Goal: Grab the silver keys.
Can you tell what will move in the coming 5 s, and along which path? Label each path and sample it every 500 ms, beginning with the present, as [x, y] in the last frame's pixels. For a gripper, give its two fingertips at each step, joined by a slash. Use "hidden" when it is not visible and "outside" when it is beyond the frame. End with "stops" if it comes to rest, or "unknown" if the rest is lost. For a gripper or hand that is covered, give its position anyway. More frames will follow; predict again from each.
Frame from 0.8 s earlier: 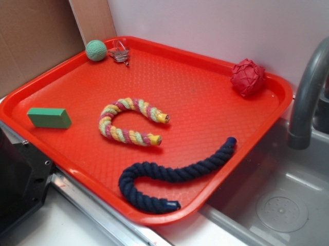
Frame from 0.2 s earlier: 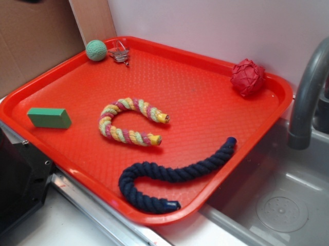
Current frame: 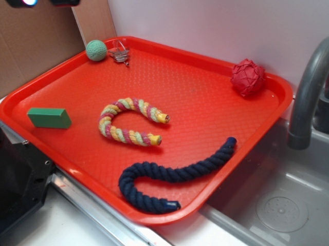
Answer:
robot's right gripper: [43, 6]/[77, 4] [61, 15]/[96, 7] [72, 22]/[106, 15] [100, 42]/[133, 34] [109, 58]/[137, 54] [103, 43]/[115, 42] [86, 19]/[95, 17] [93, 34]/[113, 31] [103, 47]/[135, 45] [109, 51]/[134, 50] [116, 51]/[126, 51]

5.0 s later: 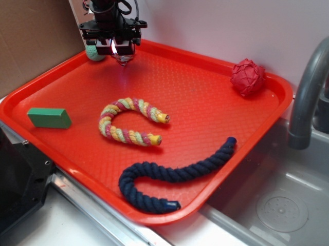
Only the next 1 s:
silver keys: [122, 56] [89, 38] [57, 20]
robot's right gripper: [116, 51]/[126, 51] [115, 53]/[124, 53] [64, 6]/[73, 3]

